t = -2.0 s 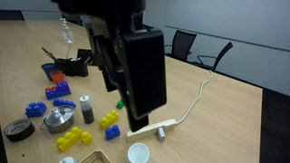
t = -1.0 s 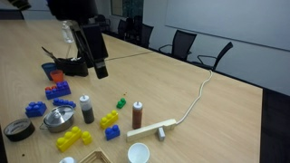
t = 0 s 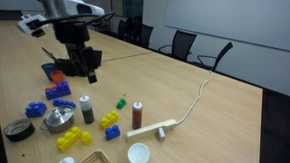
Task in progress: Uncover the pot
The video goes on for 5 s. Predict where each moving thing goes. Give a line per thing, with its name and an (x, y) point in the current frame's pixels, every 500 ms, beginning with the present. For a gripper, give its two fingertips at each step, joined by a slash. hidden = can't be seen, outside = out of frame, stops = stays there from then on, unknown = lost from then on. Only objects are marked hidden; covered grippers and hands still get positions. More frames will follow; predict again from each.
gripper: (94, 82)/(83, 75) (78, 86)/(65, 81) (70, 87)/(53, 84) (69, 88)/(52, 85) (60, 96)/(43, 93) (57, 101)/(42, 95) (59, 101)/(44, 95) (59, 107)/(45, 101) (54, 110)/(41, 103) (55, 111)/(42, 103) (57, 113)/(45, 105)

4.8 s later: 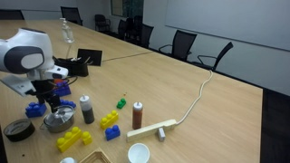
silver pot lid: (58, 115) (58, 115) (58, 115) (59, 115) (59, 115) (59, 112) (57, 105) (59, 97) (79, 94) (95, 92) (102, 95)
gripper: (55, 111)/(43, 104) (60, 116)/(49, 108) (60, 117)/(49, 108) (62, 117)/(53, 109) (60, 115)/(57, 112) (58, 115)/(58, 114) (54, 108)/(53, 108) (57, 94)/(56, 94) (76, 86)/(75, 86) (98, 91)/(97, 91) (103, 96)/(102, 96)

